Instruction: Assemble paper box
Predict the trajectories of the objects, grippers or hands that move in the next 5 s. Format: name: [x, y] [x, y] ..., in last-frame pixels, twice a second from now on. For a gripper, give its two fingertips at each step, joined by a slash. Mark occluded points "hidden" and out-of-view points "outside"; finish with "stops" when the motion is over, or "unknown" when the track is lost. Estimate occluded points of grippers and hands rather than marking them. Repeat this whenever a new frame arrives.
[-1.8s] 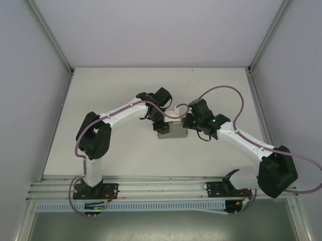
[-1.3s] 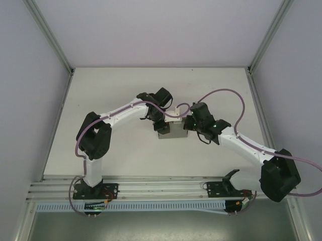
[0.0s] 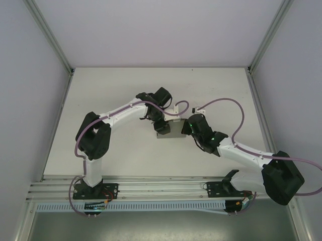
robot's left gripper: [167, 122]/[169, 130] [168, 120]/[171, 129] [163, 112]/[168, 121] [152, 121]/[155, 123] [153, 122]/[153, 123] [147, 112]/[152, 119] [150, 117]/[154, 122] [151, 120]/[151, 120] [153, 121]/[153, 121] [154, 121]/[154, 121] [153, 124]/[153, 124]
robot's right gripper: [186, 122]/[186, 122] [184, 119]/[184, 119] [183, 121]/[183, 121] [181, 122]/[181, 122] [181, 122]/[181, 122] [181, 123]/[181, 123] [181, 123]/[181, 123] [181, 123]/[181, 123] [181, 124]/[181, 124] [182, 125]/[182, 125] [182, 128]/[182, 128]

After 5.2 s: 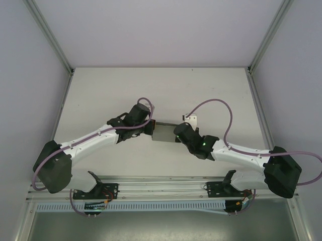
gray paper box: [167, 132] [167, 132] [167, 133] [167, 134] [168, 135] [168, 135] [166, 138] [165, 139] stops
robot's left gripper: [153, 124]/[153, 124] [153, 125]/[153, 125] [154, 125]/[154, 125] [154, 127]/[154, 127] [155, 128]/[155, 128] [155, 128]/[155, 128] [146, 134]/[154, 136] [146, 133]/[162, 137] [136, 129]/[152, 127] [139, 136]/[149, 133] [148, 136]/[150, 136]
robot's right gripper: [182, 128]/[182, 128] [181, 127]/[181, 127] [181, 128]/[183, 128] [175, 130]/[184, 129] [182, 121]/[193, 121] [182, 129]/[191, 130] [181, 129]/[189, 130] [179, 130]/[186, 131] [177, 130]/[185, 130] stops

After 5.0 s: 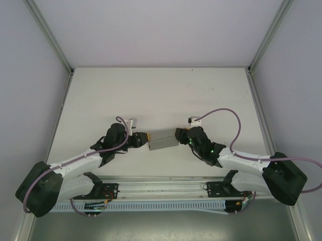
gray paper box: [164, 139] [163, 138] [163, 137] [162, 138] [161, 139] [162, 139] [160, 133] [166, 116] [168, 121] stops
robot's left gripper: [148, 136]/[150, 136] [149, 131]/[150, 131] [148, 132]/[149, 132] [139, 129]/[153, 130] [124, 111]/[142, 110] [116, 116]/[133, 113] [112, 116]/[130, 112] [109, 118]/[127, 114] [109, 120]/[127, 116] [104, 116]/[122, 112] [81, 111]/[100, 107]
robot's right gripper: [178, 130]/[183, 129] [178, 127]/[180, 127] [177, 127]/[180, 127] [175, 128]/[184, 126] [163, 138]/[169, 120] [162, 144]/[158, 128] [162, 137]/[161, 127] [163, 120]/[164, 113] [167, 126]/[167, 116] [166, 135]/[171, 117] [201, 102]/[220, 96]

